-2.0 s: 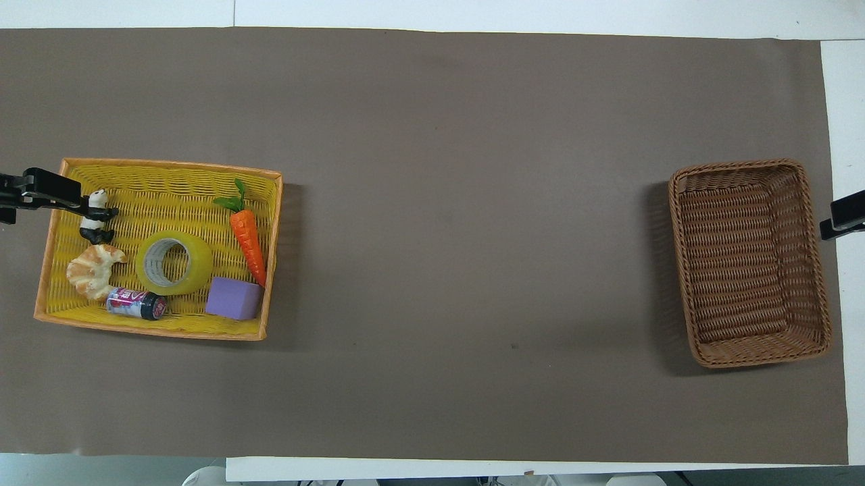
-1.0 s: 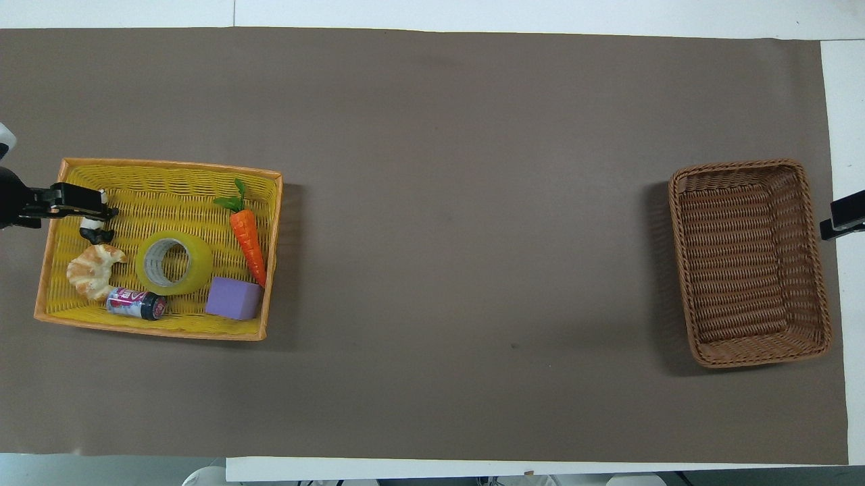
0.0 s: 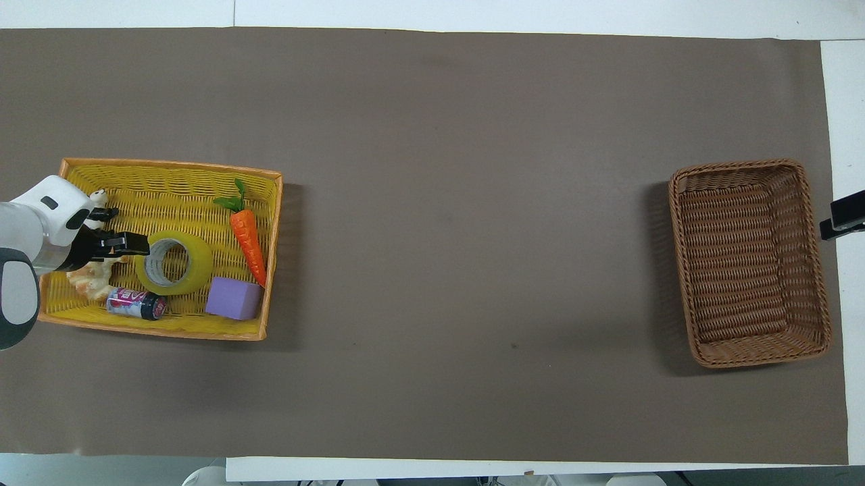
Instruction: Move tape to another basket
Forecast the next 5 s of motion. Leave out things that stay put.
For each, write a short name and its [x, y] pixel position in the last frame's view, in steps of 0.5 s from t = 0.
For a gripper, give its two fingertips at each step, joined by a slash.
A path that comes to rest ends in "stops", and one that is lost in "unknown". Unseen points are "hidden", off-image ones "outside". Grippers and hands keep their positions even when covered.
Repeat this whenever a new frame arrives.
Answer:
yellow tape roll: [174, 262] [174, 262] [174, 262] [174, 262] [174, 262] [174, 262] [175, 263] [176, 268] [164, 260] [210, 202] [321, 184]
robot's left gripper: [144, 248]/[101, 255] [155, 255]/[113, 261] [161, 264]/[120, 269] [162, 264]/[124, 269] [162, 265]/[126, 269] [163, 267]/[128, 269] [168, 272]/[133, 273] [164, 272]/[149, 272] [148, 260]/[136, 261] [199, 209]/[187, 212] [305, 197]/[295, 202]

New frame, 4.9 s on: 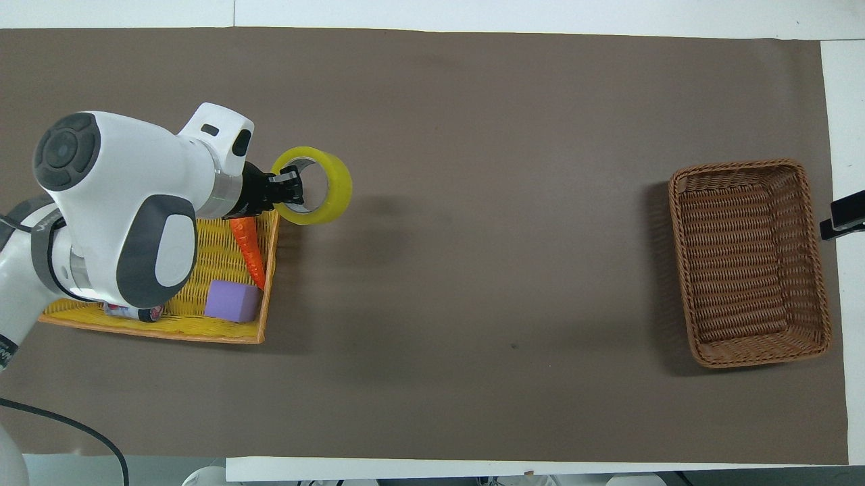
yellow tape roll: [311, 185] [377, 176] [375, 180] [374, 180] [373, 181] [372, 184] [370, 188] [370, 188] [370, 188] [369, 187] [378, 187]
robot's left gripper: [297, 196]/[286, 201] [359, 190]/[347, 196] [358, 196]/[346, 202] [356, 197]/[345, 204] [355, 198]/[344, 205] [355, 201]/[343, 208] [355, 204]/[343, 211] [354, 204]/[343, 211] [354, 204]/[343, 211] [353, 203]/[341, 210] [358, 196]/[332, 211]
robot's right gripper: outside/[827, 232] outside/[834, 231] outside/[845, 247] [754, 233]/[735, 226] [564, 185]/[546, 171] [480, 183]/[455, 166] [446, 188]/[419, 168] [418, 191]/[387, 171] [413, 193]/[383, 174] [405, 190]/[385, 178] [406, 192]/[387, 182]

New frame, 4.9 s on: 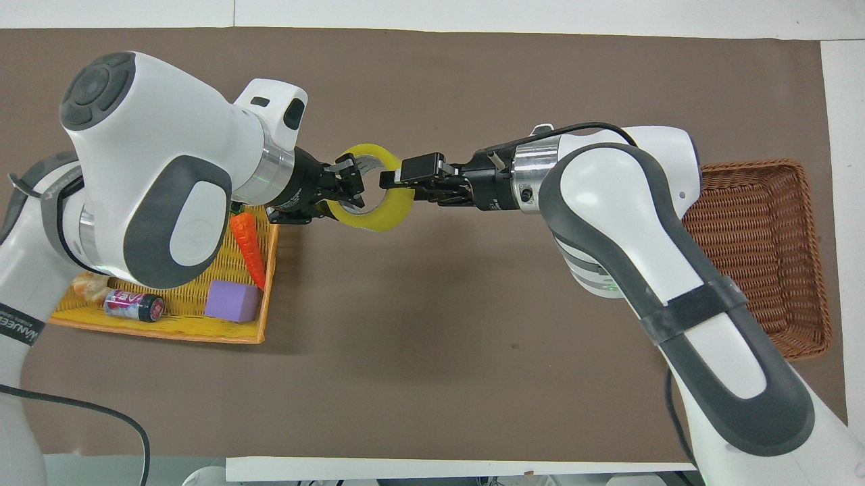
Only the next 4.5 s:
yellow tape roll: [369, 188] [436, 181] [639, 199] [723, 243] [728, 266] stops
robot's left gripper: [356, 199]/[336, 211] [296, 156]/[247, 195] [113, 159]/[60, 194] [33, 173]/outside [38, 173]/outside [38, 173]/outside [40, 174]/outside [61, 182]/outside [58, 194]/outside [46, 196]/outside
robot's right gripper: [405, 191]/[386, 181] [479, 183]/[463, 174] [665, 195]/[659, 186] [759, 245]/[754, 240] [755, 267]/[749, 267] [746, 271]/[739, 273] [793, 256]/[772, 266] outside/[822, 217] outside/[846, 220] outside/[837, 227]

